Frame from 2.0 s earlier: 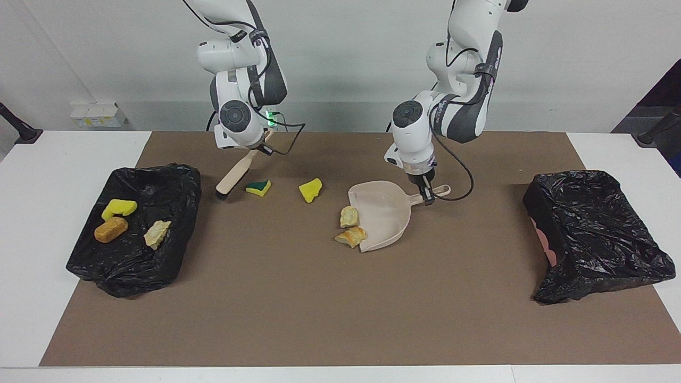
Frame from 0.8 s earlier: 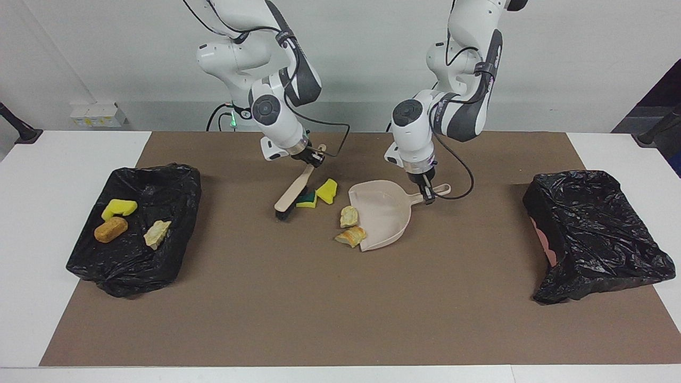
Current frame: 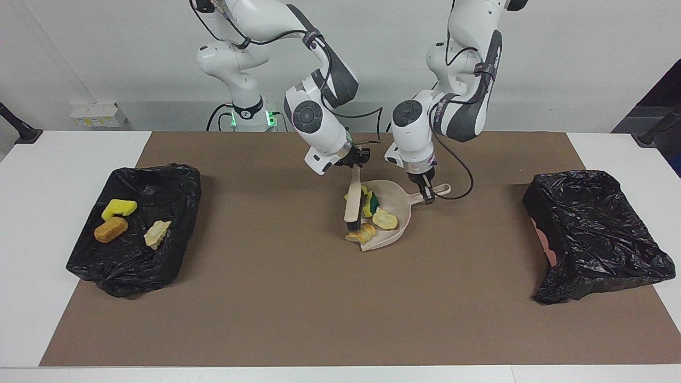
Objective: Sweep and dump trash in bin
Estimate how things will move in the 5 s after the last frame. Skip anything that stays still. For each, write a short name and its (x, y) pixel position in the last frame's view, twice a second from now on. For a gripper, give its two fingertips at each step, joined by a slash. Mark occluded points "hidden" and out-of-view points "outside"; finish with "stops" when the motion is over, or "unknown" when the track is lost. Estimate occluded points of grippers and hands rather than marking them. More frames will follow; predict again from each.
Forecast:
beige hand brush: (354, 195) (326, 197) (323, 202) (345, 199) (346, 194) (337, 185) (350, 170) (365, 161) stops
beige dustpan: (385, 212) (385, 212) (385, 212) (385, 212) (388, 211) (399, 210) (421, 207) (479, 199) (560, 200) (629, 205) (644, 209)
green and yellow sponge piece: (370, 204) (365, 206) (365, 206) (373, 203) (379, 201) (389, 201) (410, 198) (468, 189) (548, 188) (613, 194) (625, 199)
yellow sponge piece: (356, 195) (344, 198) (344, 198) (363, 194) (378, 191) (389, 190) (410, 187) (464, 178) (536, 177) (599, 185) (615, 188)
pale bread piece: (384, 219) (386, 217) (386, 217) (389, 217) (390, 216) (399, 216) (421, 214) (481, 205) (566, 202) (635, 207) (649, 210)
golden croissant piece: (361, 234) (361, 233) (361, 233) (368, 234) (374, 233) (383, 232) (404, 230) (469, 222) (563, 222) (635, 228) (649, 233)
robot's left gripper: (426, 196)/(429, 203) (426, 196)/(429, 203) (426, 196)/(429, 203) (426, 196)/(429, 204) (427, 198)/(430, 205) (436, 202)/(438, 210) (462, 201)/(464, 209) (524, 190)/(529, 198) (610, 178)/(620, 185) outside outside
robot's right gripper: (347, 166)/(355, 165) (317, 170)/(324, 169) (313, 179)/(321, 177) (344, 172)/(351, 169) (330, 170)/(337, 167) (316, 163)/(323, 161) (343, 144)/(350, 144) (358, 142)/(365, 142) (357, 142)/(366, 141) (350, 137)/(376, 138) (324, 139)/(355, 139)

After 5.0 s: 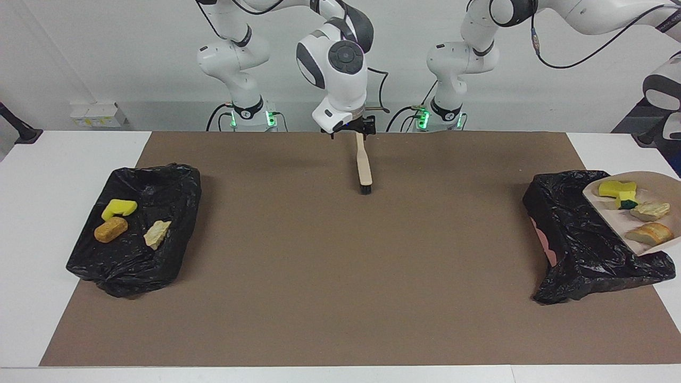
beige dustpan: (645, 210) (650, 208) (652, 194) (649, 179) (631, 181) (555, 209) (486, 237) (441, 257) (408, 266) (372, 271) (369, 269)
green and yellow sponge piece: (626, 199) (610, 203) (597, 210) stops
yellow sponge piece: (616, 188) (604, 190) (590, 192) stops
pale bread piece: (650, 211) (631, 214) (608, 227) (598, 238) stops
golden croissant piece: (650, 233) (638, 234) (626, 233) (616, 230) stops
robot's left gripper: outside outside outside outside outside (587, 162)/(599, 168) (489, 191)/(500, 194) (434, 208)/(444, 209) (395, 219)/(405, 219) (364, 226)/(374, 226) (363, 223)/(375, 224)
robot's right gripper: (321, 140)/(352, 140) (245, 154)/(280, 154) (178, 146)/(215, 150) (140, 125)/(179, 130) (149, 121)/(186, 125) stops

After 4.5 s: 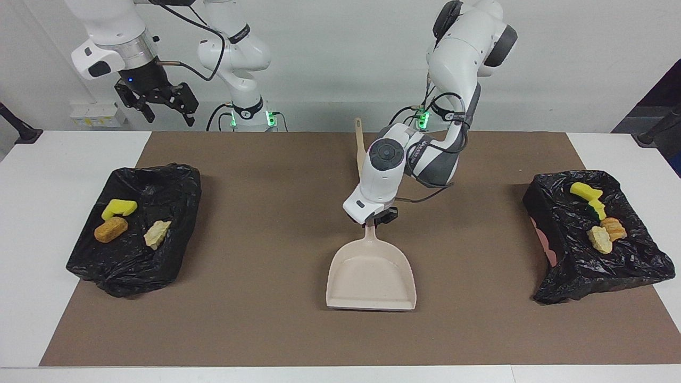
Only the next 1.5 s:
robot's left gripper: (364, 226)/(374, 226) (363, 223)/(375, 224) (384, 213)/(416, 215) (452, 182)/(489, 185)

